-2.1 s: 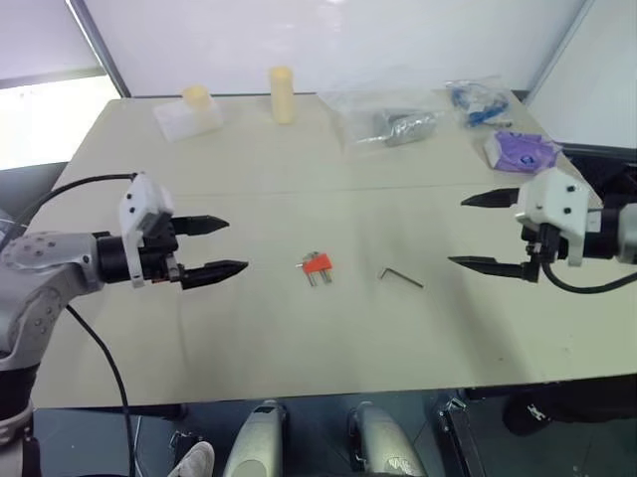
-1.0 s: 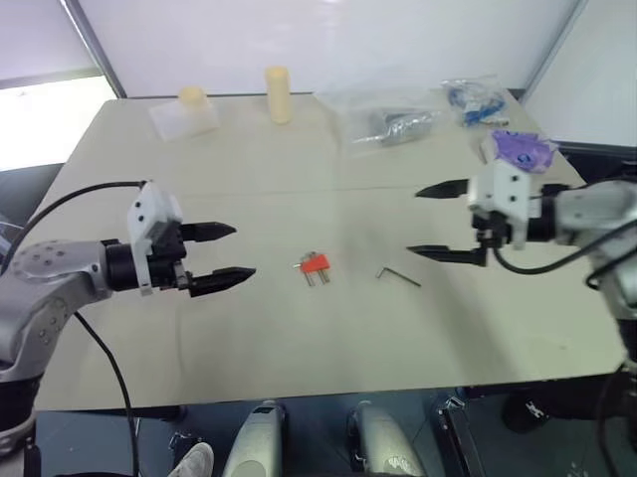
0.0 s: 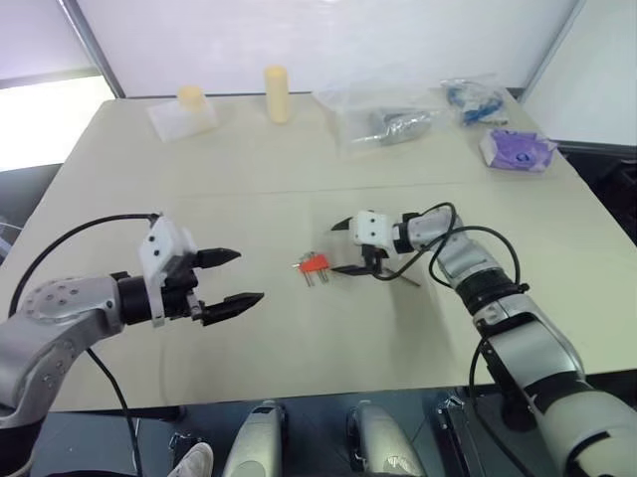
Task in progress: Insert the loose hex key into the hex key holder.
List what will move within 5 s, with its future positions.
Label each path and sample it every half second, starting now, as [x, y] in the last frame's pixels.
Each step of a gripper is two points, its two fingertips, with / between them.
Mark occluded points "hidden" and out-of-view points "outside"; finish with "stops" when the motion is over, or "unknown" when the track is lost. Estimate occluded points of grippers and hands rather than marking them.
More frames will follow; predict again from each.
orange hex key holder: [315, 265] [312, 266] [307, 266] [304, 266] [327, 231] [304, 189] [298, 194] [295, 203] stops
left gripper: [241, 254]/[265, 294] [221, 255]/[245, 291] [219, 253]/[243, 290] [198, 257]/[227, 293] [228, 232]/[256, 262] [267, 192]/[286, 214] [284, 185]/[299, 209] [289, 187]/[303, 207] [293, 194]/[303, 208] [298, 204]/[302, 211] [297, 205]/[301, 212]
right gripper: [330, 230]/[329, 269] [321, 237]/[320, 277] [317, 238]/[316, 277] [312, 255]/[311, 272] [336, 219]/[335, 236] [317, 177]/[316, 199] [310, 182]/[310, 204] [306, 191]/[306, 212] [307, 192]/[307, 213] [310, 192]/[311, 213] [324, 204]/[327, 244]

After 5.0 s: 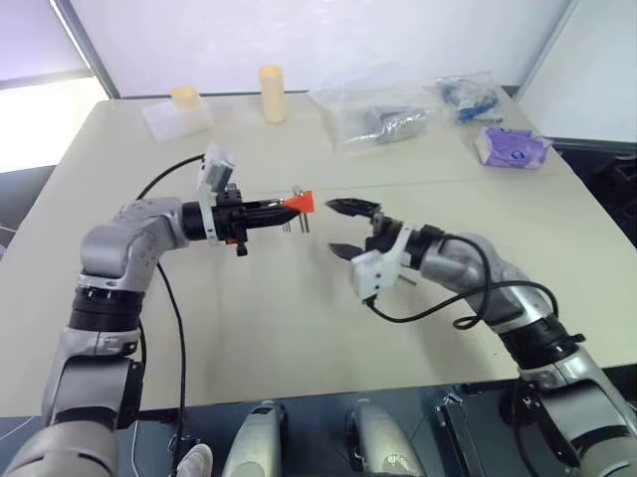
orange hex key holder: [298, 205] [286, 227] [286, 215] [281, 212] [281, 207] [288, 191] [291, 185] [292, 182] stops
L-shaped metal hex key: [398, 276] [398, 276] [397, 276] [392, 267] [381, 202] [352, 98] [325, 106] [316, 120] [308, 134] [306, 139] [305, 140]
left gripper: [297, 205]/[301, 212] [284, 228]/[288, 234] [284, 217]/[288, 223] [279, 215]/[283, 221] [280, 210]/[284, 216] [288, 193]/[292, 199] [291, 187]/[295, 193] [292, 184]/[297, 190] stops
right gripper: [324, 204]/[327, 244] [409, 225]/[407, 269] [392, 245]/[389, 283] [379, 250]/[375, 266] [372, 186]/[367, 191] [361, 61]/[350, 69] [334, 70]/[323, 78] [323, 85]/[314, 95] [312, 101]/[304, 112] [309, 107]/[301, 118] [308, 108]/[300, 119]

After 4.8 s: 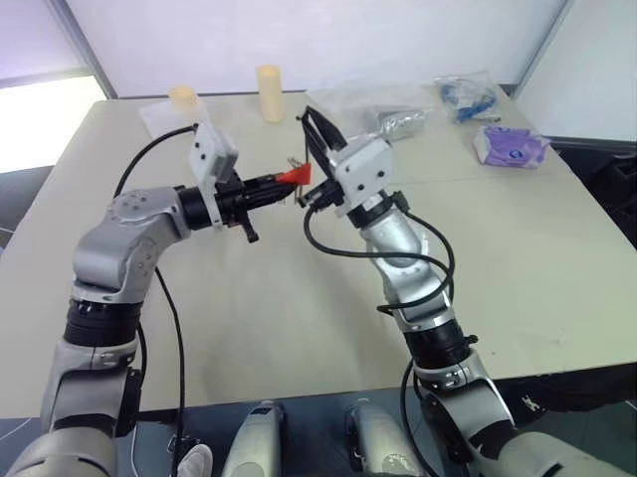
orange hex key holder: [294, 177] [293, 178] [293, 178] [293, 178] [295, 177] [299, 179] [304, 180] [318, 190] [347, 234] [362, 261] [358, 261]
L-shaped metal hex key: [306, 139] [304, 141] [303, 141] [303, 141] [306, 143] [311, 158] [317, 174] [331, 193] [359, 236] [374, 262] [370, 263]
left gripper: [294, 179]/[299, 185] [293, 180]/[297, 186] [293, 180]/[297, 185] [293, 180]/[298, 185] [294, 179]/[299, 185] [298, 180]/[303, 186] [302, 181]/[307, 186] [316, 191]/[321, 196] [346, 233]/[351, 237] [354, 257]/[360, 264] [312, 240]/[326, 259]
right gripper: [309, 107]/[301, 118] [306, 109]/[298, 120] [305, 109]/[298, 120] [305, 108]/[298, 120] [314, 112]/[304, 125] [350, 132]/[329, 153] [386, 152]/[355, 181] [417, 164]/[379, 197] [439, 151]/[400, 185] [449, 148]/[410, 184] [434, 170]/[404, 207]

